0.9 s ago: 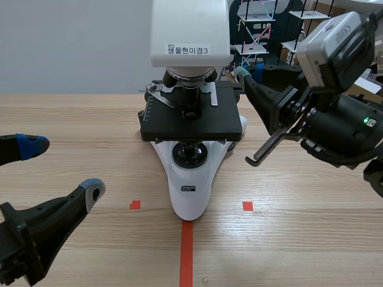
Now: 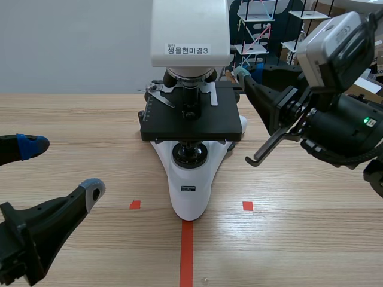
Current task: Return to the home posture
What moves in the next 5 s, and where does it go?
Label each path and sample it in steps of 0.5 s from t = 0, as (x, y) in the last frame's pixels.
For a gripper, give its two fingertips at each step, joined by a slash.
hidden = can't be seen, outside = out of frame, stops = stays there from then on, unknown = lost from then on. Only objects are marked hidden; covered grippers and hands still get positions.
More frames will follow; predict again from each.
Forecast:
robot's right gripper: (249, 73)/(249, 73) (251, 79)/(252, 79) (267, 136)/(283, 119) (287, 214)/(342, 164) (319, 216)/(377, 168) (319, 217)/(377, 169) (318, 221)/(375, 173) (318, 221)/(375, 173) (318, 221)/(375, 173) (318, 221)/(375, 173) (316, 219)/(374, 171)

